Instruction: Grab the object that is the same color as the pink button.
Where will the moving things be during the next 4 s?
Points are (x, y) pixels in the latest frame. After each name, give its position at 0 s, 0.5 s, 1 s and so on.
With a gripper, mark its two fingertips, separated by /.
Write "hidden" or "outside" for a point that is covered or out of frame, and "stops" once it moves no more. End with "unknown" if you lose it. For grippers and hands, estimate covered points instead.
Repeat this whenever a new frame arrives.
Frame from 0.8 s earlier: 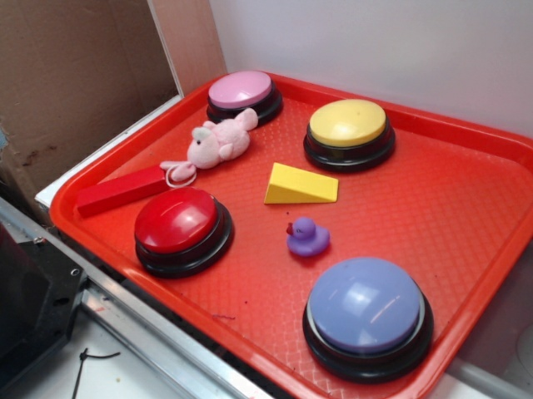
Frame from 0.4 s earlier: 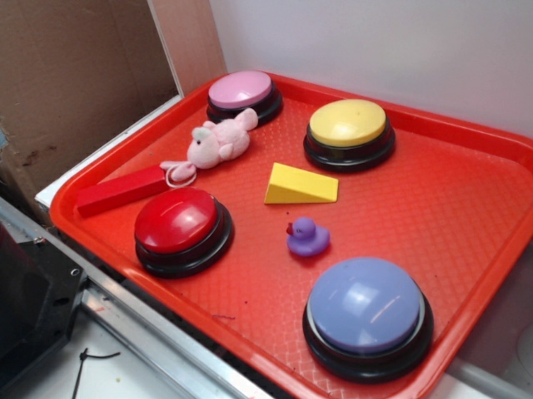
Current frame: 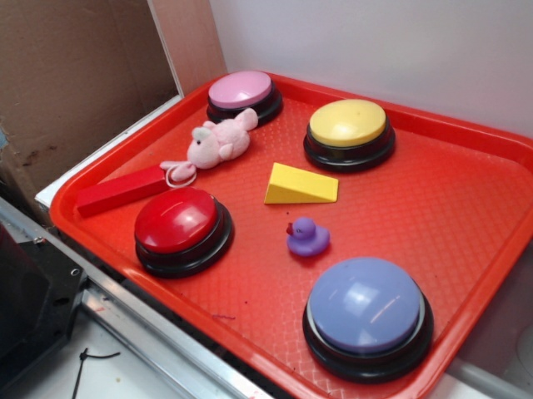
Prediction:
pink plush bunny: (215, 146) (215, 146) (215, 146) (215, 146) (215, 146) (208, 143) (197, 108) (185, 64) (178, 38)
robot's right gripper: outside outside/(219, 19) (178, 54)/(225, 81) (163, 67)/(206, 93) (172, 108)/(214, 134) (165, 120)/(206, 147) (171, 137)/(201, 155) (175, 95)/(202, 104) outside

